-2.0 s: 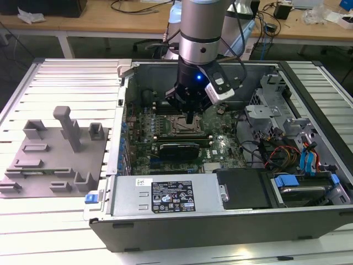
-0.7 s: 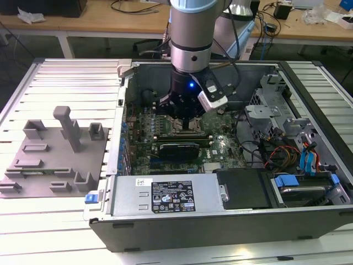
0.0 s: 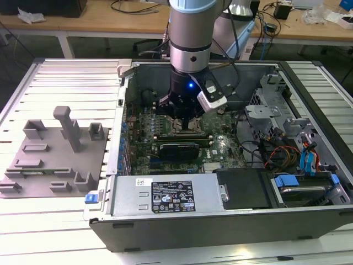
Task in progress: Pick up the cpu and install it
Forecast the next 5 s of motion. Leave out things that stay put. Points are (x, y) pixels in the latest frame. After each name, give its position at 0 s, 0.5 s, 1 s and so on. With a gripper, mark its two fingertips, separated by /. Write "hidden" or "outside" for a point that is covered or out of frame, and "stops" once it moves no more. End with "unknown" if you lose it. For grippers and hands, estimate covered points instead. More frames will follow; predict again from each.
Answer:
gripper: (185, 129)/(185, 129) (185, 129)/(185, 129) (184, 130)/(183, 130) (179, 131)/(178, 131) (176, 132)/(176, 132) (176, 131)/(175, 131) (175, 132)/(175, 132) (175, 132)/(175, 132) stops

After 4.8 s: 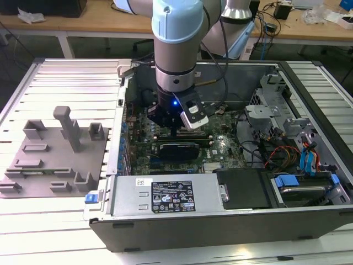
gripper: (175, 134)/(174, 134) (173, 133)/(173, 133) (173, 134)/(173, 134) (173, 133)/(173, 133) (173, 133)/(173, 133) (173, 131)/(173, 131) (174, 127)/(174, 127) (174, 122)/(174, 122) (175, 120)/(174, 120) (180, 120)/(180, 120) (183, 120)/(183, 120)

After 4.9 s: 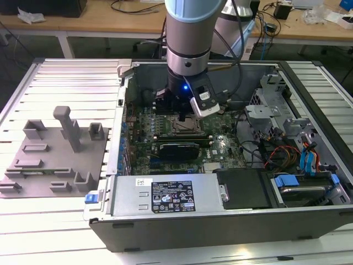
gripper: (183, 120)/(182, 120) (183, 122)/(183, 122) (184, 125)/(183, 125) (179, 128)/(179, 128) (176, 131)/(176, 131) (175, 133)/(175, 133) (175, 133)/(175, 133) stops

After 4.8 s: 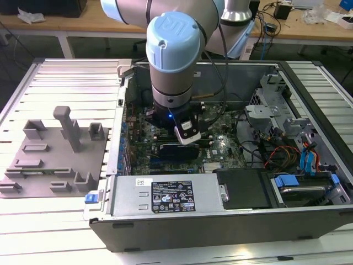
gripper: (172, 133)/(172, 133) (172, 133)/(172, 133) (172, 133)/(172, 133) (172, 132)/(172, 131) (172, 128)/(172, 128) (173, 127)/(172, 127) (175, 129)/(175, 129) (178, 129)/(177, 129) (178, 128)/(178, 128) (180, 127)/(179, 127) (186, 125)/(185, 125)

